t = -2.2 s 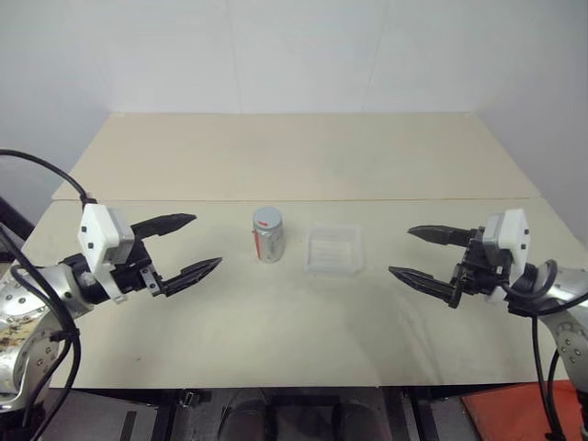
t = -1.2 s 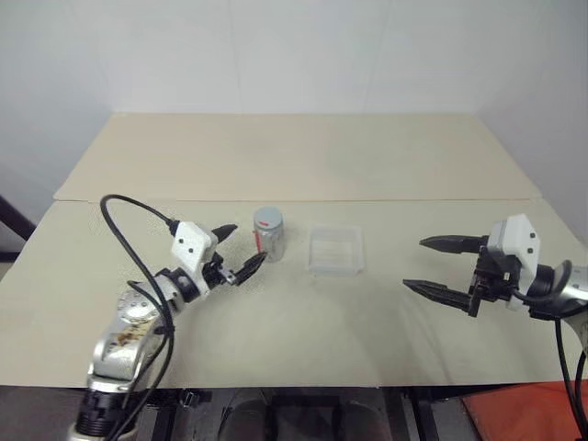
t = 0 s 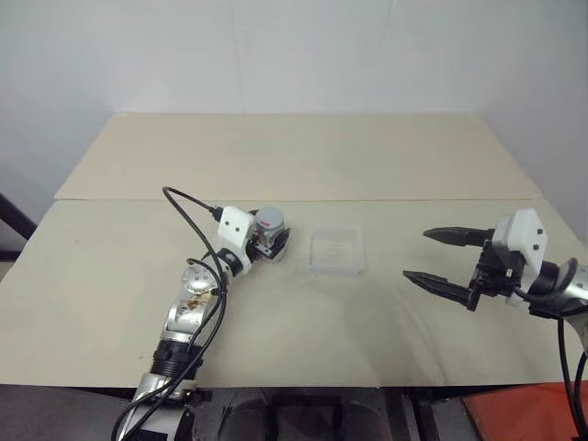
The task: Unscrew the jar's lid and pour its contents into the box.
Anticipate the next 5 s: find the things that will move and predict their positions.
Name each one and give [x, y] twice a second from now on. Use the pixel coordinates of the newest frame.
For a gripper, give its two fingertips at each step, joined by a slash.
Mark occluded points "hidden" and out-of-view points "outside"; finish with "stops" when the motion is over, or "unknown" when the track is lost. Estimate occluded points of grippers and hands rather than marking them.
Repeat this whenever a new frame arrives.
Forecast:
silver jar with red stripe: [270, 238] [273, 233] [277, 227] [280, 220] [284, 221] [284, 221] [282, 221] [284, 230] [284, 242] [275, 230] [271, 219]
grey lid with red arrow: [269, 219] [272, 211] [275, 202] [277, 193] [282, 194] [282, 194] [280, 193] [283, 203] [285, 216] [272, 204] [269, 193]
left gripper: [265, 217]/[290, 228] [276, 211]/[296, 225] [289, 205]/[301, 224] [302, 199]/[307, 222] [306, 201]/[310, 224] [306, 201]/[309, 224] [304, 200]/[308, 225] [306, 212]/[309, 238] [309, 227]/[309, 255] [301, 212]/[299, 239] [293, 199]/[295, 223]
right gripper: [423, 233]/[402, 272] [384, 213]/[364, 252] [337, 188]/[317, 226] [290, 164]/[270, 199] [282, 169]/[261, 203] [279, 174]/[259, 207] [274, 175]/[257, 206] [268, 188]/[266, 217] [266, 202]/[281, 240] [278, 182]/[282, 223] [289, 160]/[270, 199]

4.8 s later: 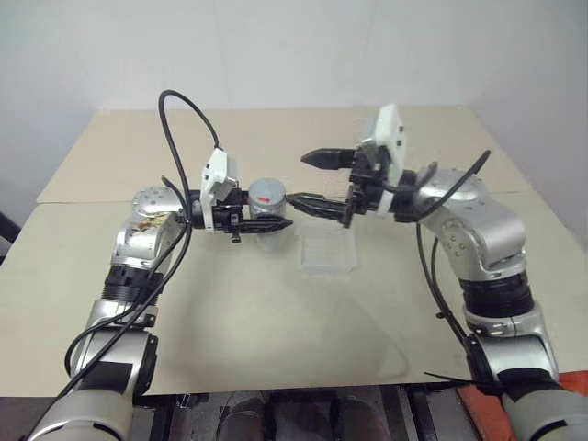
silver jar with red stripe: [269, 219] [274, 219] [274, 219] [266, 217] [260, 218] [265, 215] [262, 218] [257, 222] [257, 223] [260, 222] [264, 221]
grey lid with red arrow: [266, 193] [273, 193] [273, 193] [263, 191] [256, 191] [262, 186] [260, 190] [253, 195] [254, 196] [257, 195] [261, 194]
left gripper: [291, 198]/[294, 222] [295, 200]/[298, 224] [295, 200]/[298, 224] [287, 197]/[290, 221] [284, 199]/[286, 223] [290, 195]/[292, 219] [286, 199]/[288, 222] [281, 204]/[282, 228] [281, 204]/[283, 228] [283, 203]/[286, 227] [286, 202]/[288, 225]
right gripper: [300, 159]/[285, 198] [271, 163]/[247, 200] [271, 167]/[248, 201] [289, 167]/[271, 202] [293, 166]/[281, 201] [248, 163]/[236, 203] [252, 167]/[238, 204] [289, 167]/[277, 202] [290, 170]/[279, 206] [273, 170]/[260, 206] [255, 169]/[241, 206]

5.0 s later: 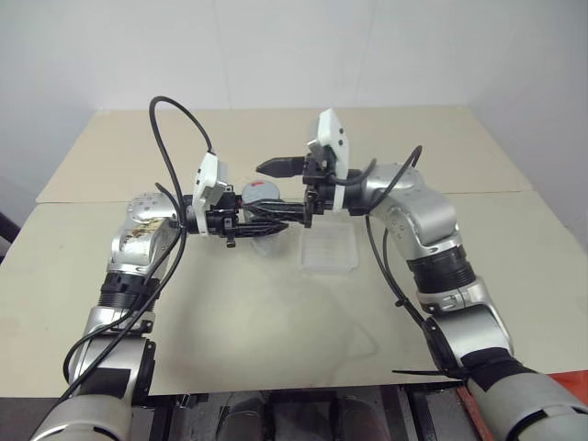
silver jar with red stripe: [264, 221] [261, 221] [259, 220] [262, 222] [262, 222] [262, 222] [262, 223] [260, 229] [257, 216] [265, 208] [283, 186]
grey lid with red arrow: [261, 194] [258, 194] [256, 194] [258, 195] [258, 195] [258, 195] [267, 191] [311, 174] [406, 220] [399, 249] [398, 254]
left gripper: [286, 202]/[288, 225] [283, 202]/[286, 225] [281, 202]/[285, 224] [284, 203]/[287, 226] [284, 203]/[287, 226] [284, 203]/[287, 226] [284, 204]/[286, 227] [282, 211]/[285, 234] [277, 196]/[283, 218] [284, 190]/[291, 212] [297, 175]/[304, 180]
right gripper: [255, 169]/[241, 206] [276, 168]/[262, 204] [295, 175]/[283, 209] [263, 173]/[250, 214] [255, 173]/[242, 210] [253, 176]/[242, 208] [261, 175]/[250, 202] [308, 158]/[295, 181] [404, 209]/[390, 223] [407, 230]/[388, 245] [415, 224]/[394, 249]

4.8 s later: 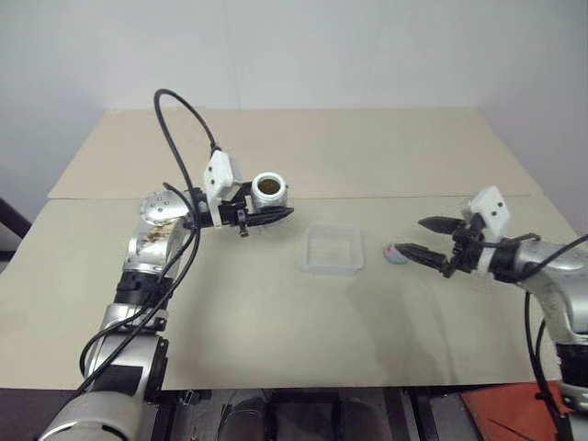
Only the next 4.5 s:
silver jar with red stripe: [271, 201] [301, 164] [339, 204] [339, 187] [310, 202] [281, 217] [263, 226] stops
left gripper: [288, 186]/[295, 209] [312, 158]/[319, 137] [356, 201]/[366, 209] [356, 182]/[367, 188] [319, 194]/[338, 205] [282, 207]/[308, 221] [246, 215]/[275, 236] [216, 217]/[239, 252] [215, 206]/[224, 255] [224, 208]/[233, 255]
right gripper: [417, 221]/[394, 245] [411, 227]/[394, 255] [411, 219]/[394, 248] [413, 214]/[395, 243] [407, 213]/[390, 242] [401, 212]/[386, 241] [398, 215]/[383, 244] [401, 223]/[386, 255] [413, 226]/[401, 259] [420, 220]/[406, 255]

